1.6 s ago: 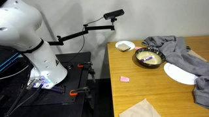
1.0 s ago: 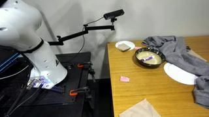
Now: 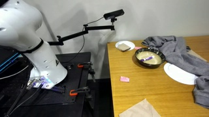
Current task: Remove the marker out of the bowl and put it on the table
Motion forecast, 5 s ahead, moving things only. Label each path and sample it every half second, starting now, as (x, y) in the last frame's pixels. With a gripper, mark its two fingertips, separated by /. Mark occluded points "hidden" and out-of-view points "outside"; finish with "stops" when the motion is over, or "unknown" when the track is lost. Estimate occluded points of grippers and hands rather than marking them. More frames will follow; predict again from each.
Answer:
gripper: outside (140, 5)/(133, 2) (150, 24)/(142, 19) (152, 36)/(143, 29) (151, 42)/(142, 35) (149, 47)/(141, 40) (150, 50)/(141, 43) (151, 53)/(143, 47) (154, 56)/(146, 50) (155, 59)/(147, 52) (154, 62)/(147, 55)

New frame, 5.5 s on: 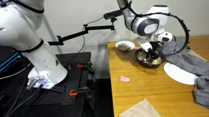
purple and white marker: (149, 59) (150, 58) (153, 46) (156, 37) (155, 43) (154, 49) (153, 56) (152, 62) (157, 72) (158, 80) (156, 83)
gripper: (151, 62)/(148, 58) (151, 60)/(149, 59) (155, 47)/(154, 46) (159, 37)/(158, 35) (155, 46)/(156, 45) (152, 59)/(153, 57) (152, 59)/(154, 57) (153, 64)/(154, 62) (157, 74)/(158, 72) (158, 82)/(159, 80) (156, 86)/(157, 84)

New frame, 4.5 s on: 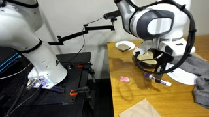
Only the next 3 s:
purple and white marker: (158, 80) (156, 83) (155, 86) (153, 89) (152, 91) stops
gripper: (158, 82)/(159, 80) (156, 86)/(157, 83) (156, 87)/(157, 84) (160, 85)/(163, 76) (170, 71)/(173, 60) (171, 54)/(173, 43) (170, 50)/(171, 40)

